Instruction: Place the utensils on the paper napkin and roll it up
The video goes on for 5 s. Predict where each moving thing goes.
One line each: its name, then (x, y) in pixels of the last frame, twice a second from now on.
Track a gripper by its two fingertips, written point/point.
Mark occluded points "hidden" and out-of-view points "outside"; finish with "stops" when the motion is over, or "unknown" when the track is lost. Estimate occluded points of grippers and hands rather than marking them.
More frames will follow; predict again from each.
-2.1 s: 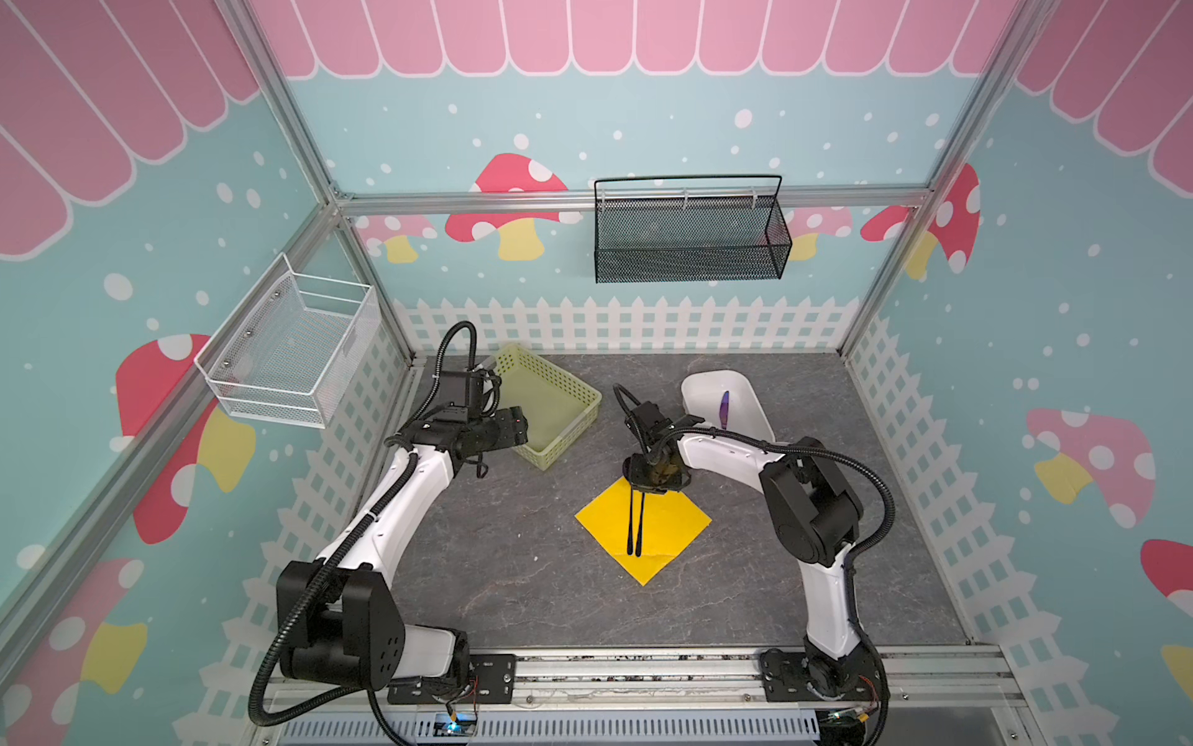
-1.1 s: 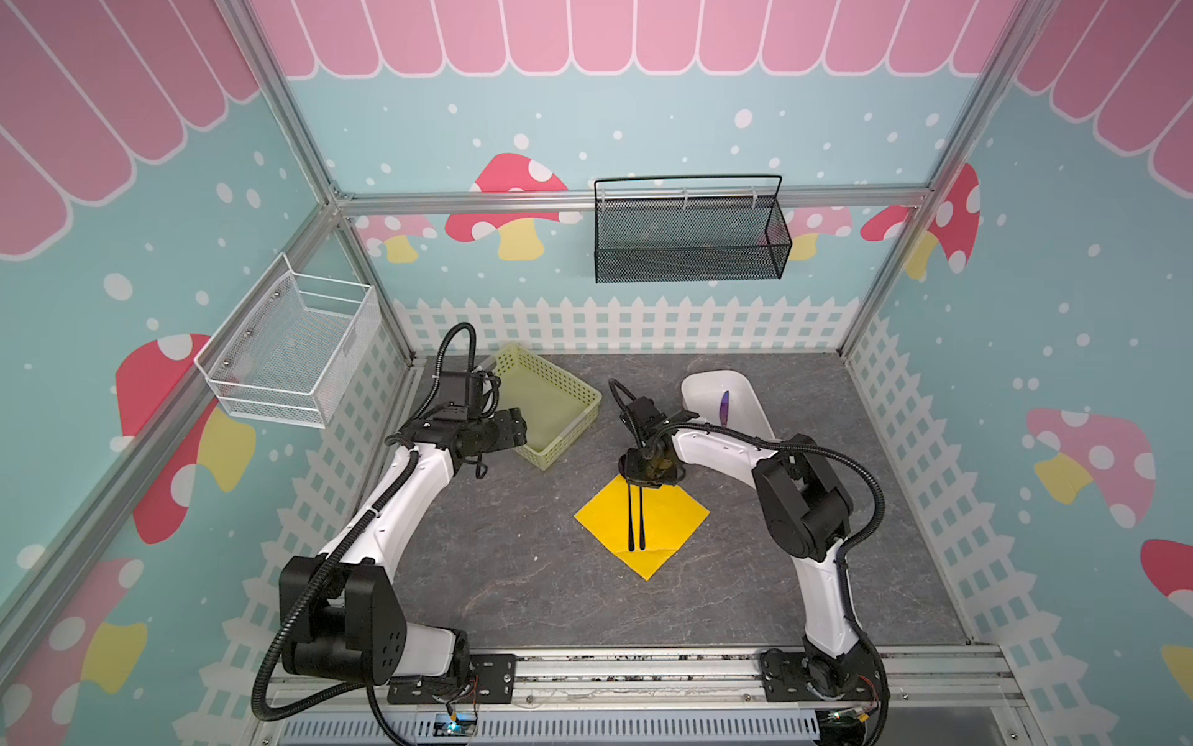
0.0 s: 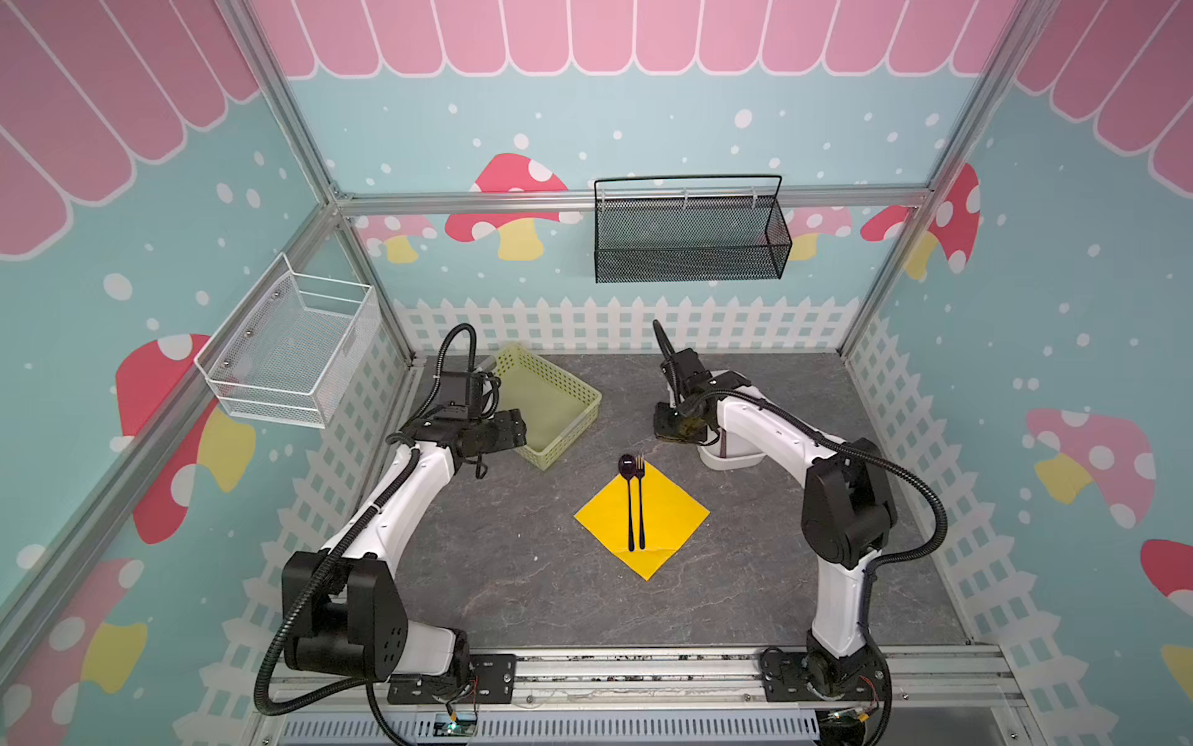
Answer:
robot's right gripper: (661, 434)/(667, 435) (720, 422)/(726, 423) (724, 429)/(731, 431) (723, 431)/(731, 432) (719, 435)/(728, 437) (724, 435)/(731, 436) (726, 435)/(730, 436) (727, 425)/(730, 426) (728, 417)/(731, 417) (728, 411)/(731, 411) (705, 424)/(709, 424)

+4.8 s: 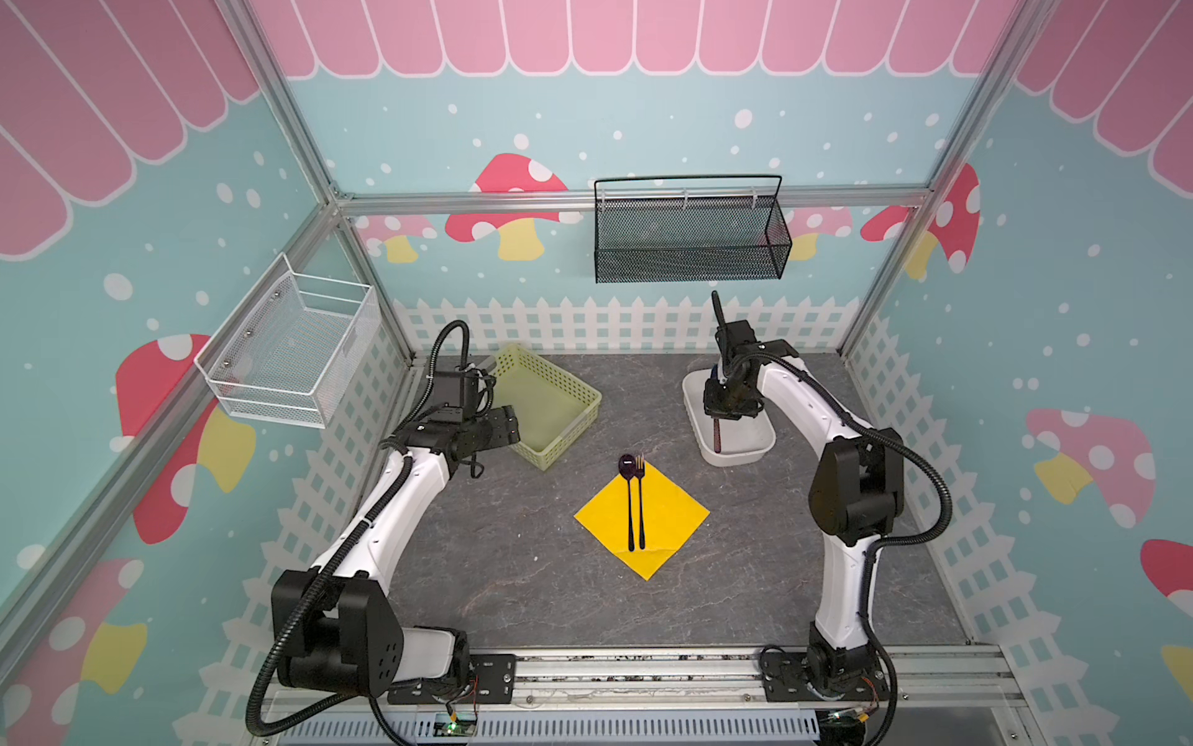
purple knife: (714, 412) (690, 427) (673, 434) (662, 449) (664, 479) (656, 494) stops
robot's right gripper: (715, 414)/(718, 415) (686, 432)/(689, 433) (671, 439)/(674, 439) (660, 455)/(664, 455) (662, 484)/(666, 485) (653, 501)/(657, 501) stops

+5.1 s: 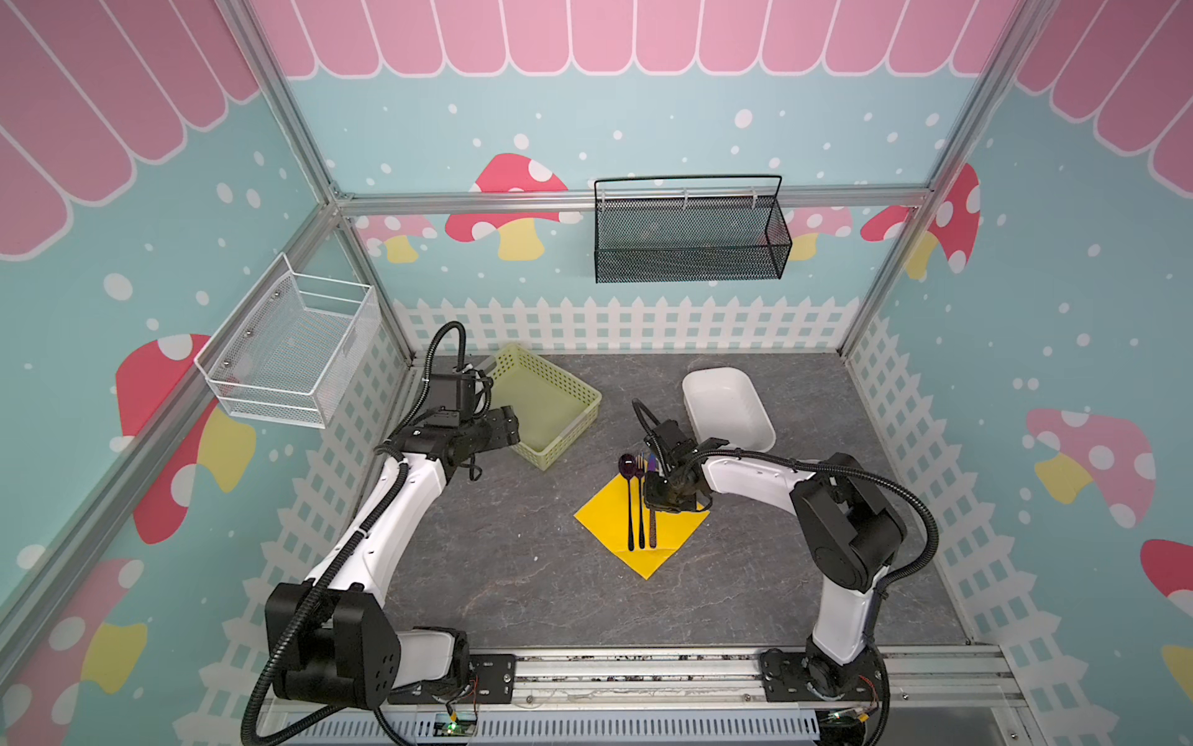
robot's left gripper: (477, 430)/(515, 422) (477, 431)/(515, 423) (477, 431)/(515, 423) (477, 431)/(515, 423) (487, 430)/(519, 423) (550, 448)/(564, 446) (581, 473)/(583, 473) (595, 491)/(596, 491) (594, 502)/(595, 502) stops

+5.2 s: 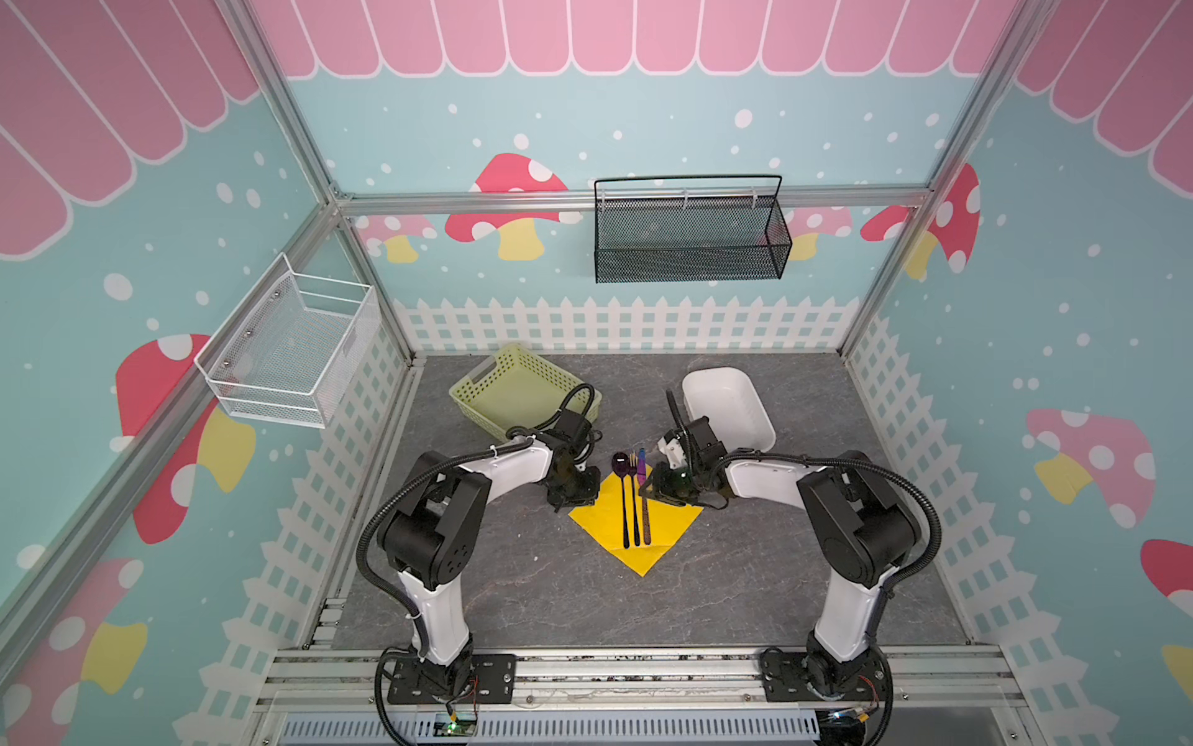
robot's left gripper: (592, 502)/(592, 502) (591, 499)/(592, 499) (585, 467)/(592, 466) (552, 454)/(566, 453) (551, 469)/(567, 467) (551, 484)/(567, 481) (563, 504)/(579, 501) (585, 519)/(598, 518) (612, 539)/(618, 539) (621, 547)/(626, 546) (627, 540)/(632, 539)
robot's right gripper: (640, 492)/(650, 496) (644, 479)/(653, 479) (638, 522)/(652, 501) (639, 579)/(642, 541) (639, 579)/(639, 539) (640, 584)/(639, 544) (642, 566)/(642, 527) (642, 548)/(646, 510) (644, 526)/(653, 490) (644, 530)/(654, 496) (646, 509)/(666, 479)

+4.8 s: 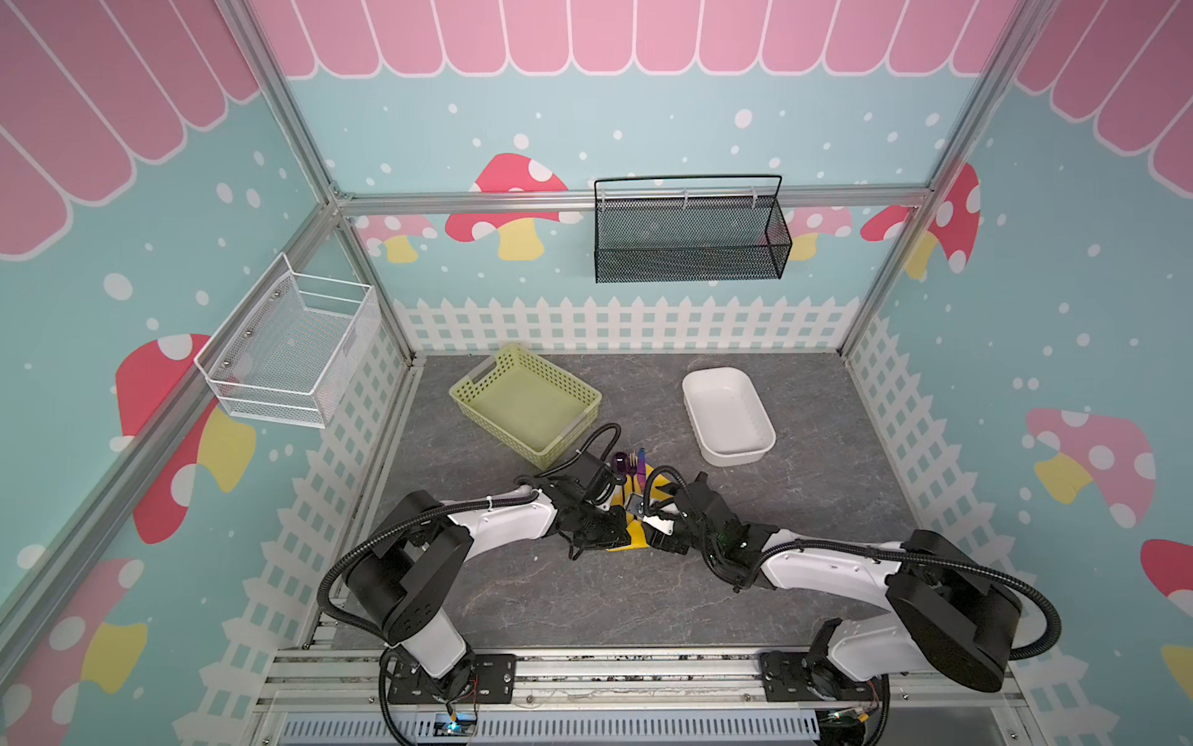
robot's right gripper: (644, 524)/(658, 490) (659, 488)/(683, 472) (657, 510)/(672, 507) (662, 508)/(672, 509) (658, 517)/(667, 518) (672, 506)/(687, 508) (687, 504)/(705, 509) (683, 507)/(696, 511) (687, 504)/(690, 505) (668, 497)/(669, 497) (642, 495)/(642, 495)

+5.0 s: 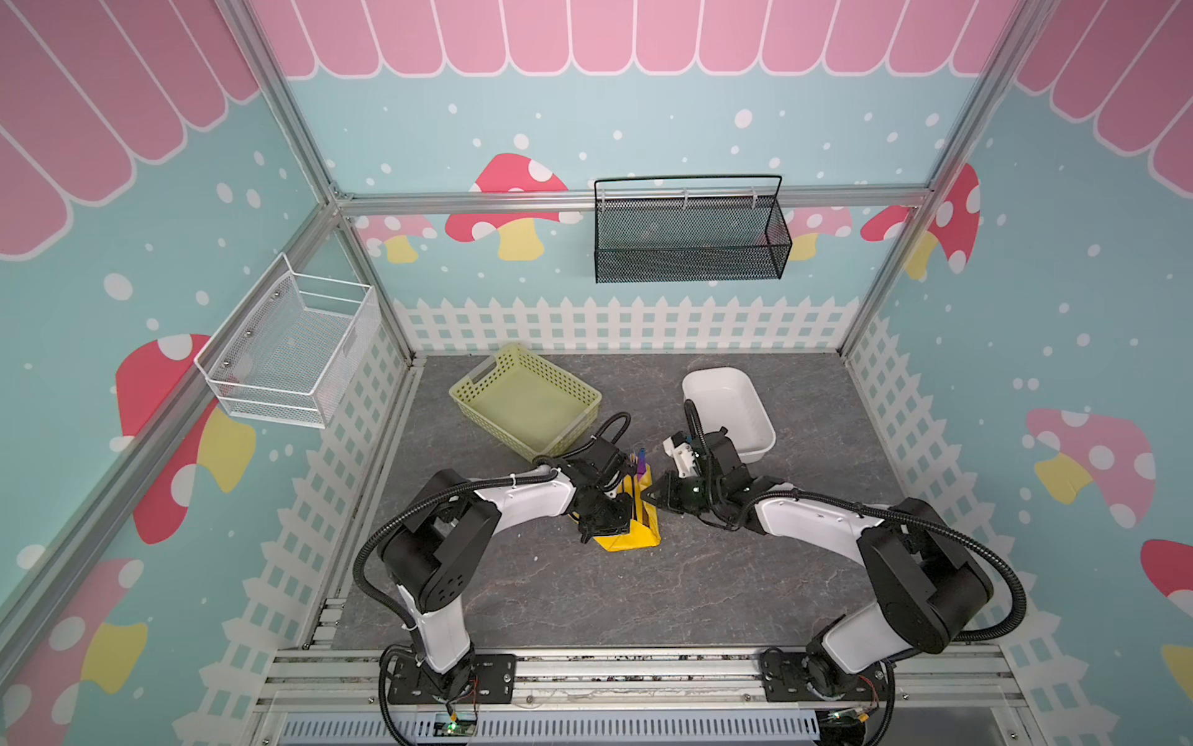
robot's left gripper: (627, 530)/(627, 530) (619, 530)/(619, 530) (615, 528)/(616, 527) (614, 535)/(614, 535) (614, 537)/(615, 537) (612, 537)/(614, 537) (620, 553)/(622, 553) (616, 553)/(618, 553) (616, 550)/(618, 549) stops
robot's right gripper: (642, 495)/(642, 495) (628, 499)/(628, 499) (619, 503)/(619, 504) stops

